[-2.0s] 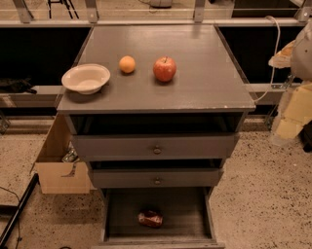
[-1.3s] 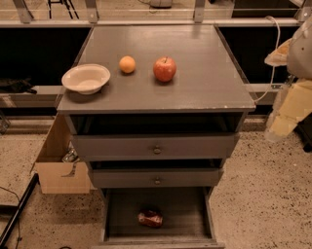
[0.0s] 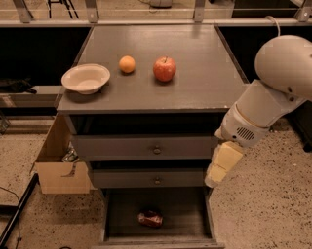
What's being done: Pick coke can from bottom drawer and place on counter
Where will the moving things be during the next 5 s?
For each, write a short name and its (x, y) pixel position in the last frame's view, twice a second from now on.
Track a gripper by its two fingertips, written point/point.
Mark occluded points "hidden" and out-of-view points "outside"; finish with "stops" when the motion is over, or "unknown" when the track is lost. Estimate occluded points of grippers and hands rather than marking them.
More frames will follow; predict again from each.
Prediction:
robot gripper with yellow fingers: (210, 184)/(216, 135) (200, 194)/(214, 151) (188, 201)/(208, 170) (181, 200)/(202, 177) (178, 199)/(200, 179) (174, 201)/(196, 186) (170, 202)/(193, 193) (166, 203)/(194, 190) (167, 201)/(198, 186) (166, 201)/(199, 186) (158, 201)/(191, 192)

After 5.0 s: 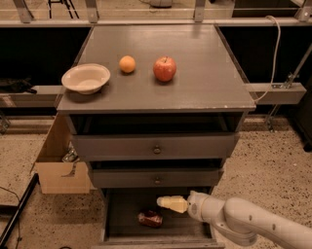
robot gripper with yellow fingers: (158, 201)/(191, 192) (156, 206)/(189, 199) (152, 211)/(184, 204) (149, 214)/(180, 208) (147, 217)/(179, 209) (146, 219)/(177, 208) (145, 219)/(176, 208) (143, 219)/(175, 204) (142, 218)/(173, 200) (140, 217)/(173, 199) (139, 217)/(169, 199)

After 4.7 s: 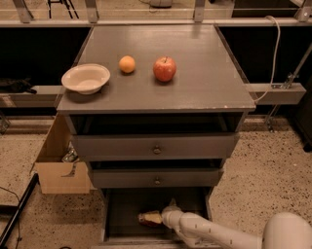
red coke can: (150, 219) (150, 219) (150, 219) (150, 218) (150, 217) (150, 215) (150, 212) (151, 209) stops
robot gripper with yellow fingers: (140, 217)/(173, 199) (138, 217)/(168, 199) (137, 219)/(164, 199) (136, 220)/(163, 200) (136, 221)/(163, 200) (138, 222)/(164, 201) (140, 222)/(165, 203) (144, 219)/(165, 204) (146, 216)/(165, 204) stops

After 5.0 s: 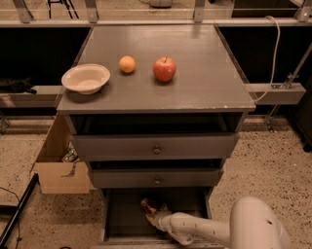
red coke can: (152, 208) (153, 208) (155, 208) (157, 209) (158, 211) (164, 214) (177, 216) (190, 217) (199, 218) (206, 217) (213, 216)
robot gripper with yellow fingers: (147, 215)/(163, 205) (149, 215)/(164, 206) (151, 215)/(166, 207) (153, 216)/(167, 208) (154, 219)/(168, 211) (159, 223)/(174, 214) (171, 225)/(186, 216) (183, 226)/(199, 218) (192, 226)/(209, 219) (198, 224)/(217, 218) (204, 223)/(225, 218)

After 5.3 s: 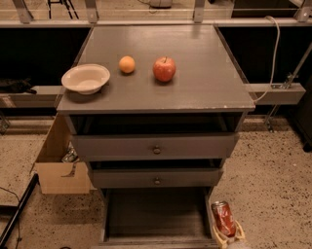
red coke can: (224, 219) (225, 212) (230, 201) (237, 183) (242, 175) (246, 171) (255, 163) (284, 143) (295, 134) (299, 130) (310, 108)
robot gripper with yellow fingers: (214, 226)/(235, 221) (216, 219)/(237, 214) (220, 208)/(243, 203) (226, 190)/(249, 185) (230, 182)/(254, 177) (233, 178)/(258, 174) (242, 169)/(270, 165) (267, 149)/(300, 146) (276, 141)/(310, 138) (281, 135)/(310, 133) (296, 111)/(310, 110)

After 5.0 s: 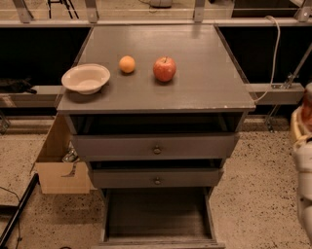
red coke can: (310, 108) (310, 92) hidden hidden (310, 15) (301, 9) (290, 3) (290, 2) hidden hidden hidden
robot gripper with yellow fingers: (296, 111)/(310, 110) (304, 86)/(310, 86) outside outside (302, 14)/(310, 12) (283, 9)/(310, 6) (263, 4)/(310, 0) (267, 1)/(310, 0) outside outside outside

